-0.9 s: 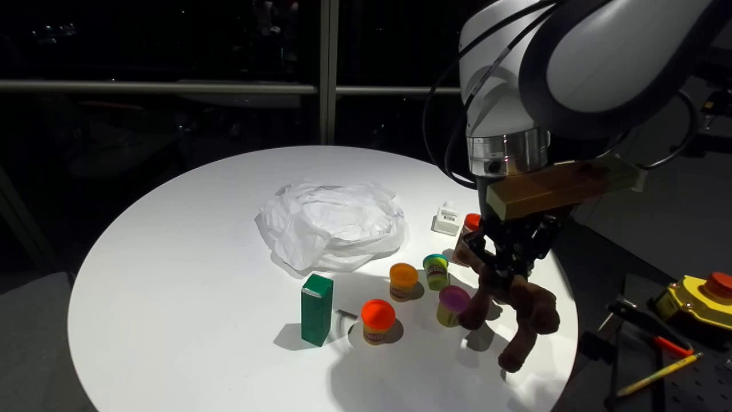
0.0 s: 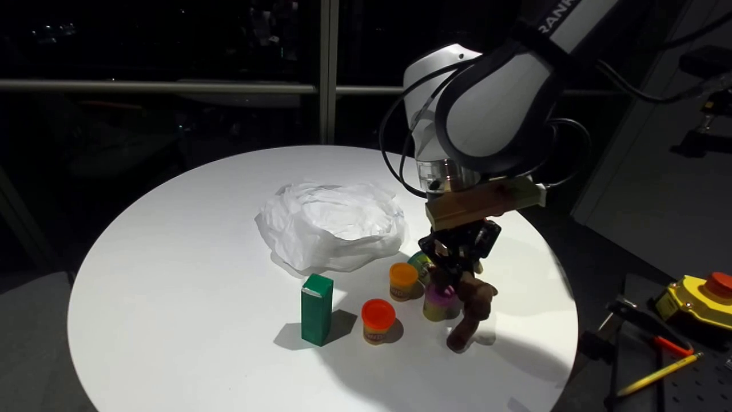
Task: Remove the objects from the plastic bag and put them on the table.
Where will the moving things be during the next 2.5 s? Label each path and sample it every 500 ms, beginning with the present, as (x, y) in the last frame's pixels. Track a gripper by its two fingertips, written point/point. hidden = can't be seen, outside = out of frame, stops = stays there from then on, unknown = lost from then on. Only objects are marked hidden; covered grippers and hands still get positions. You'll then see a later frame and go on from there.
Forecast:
brown plush toy: (462, 295) (449, 288) stops
gripper: (471, 280)/(463, 282) (469, 268)/(442, 277) (460, 207)/(413, 219) (425, 136)/(382, 146) (432, 102)/(389, 108) (446, 90)/(407, 96)

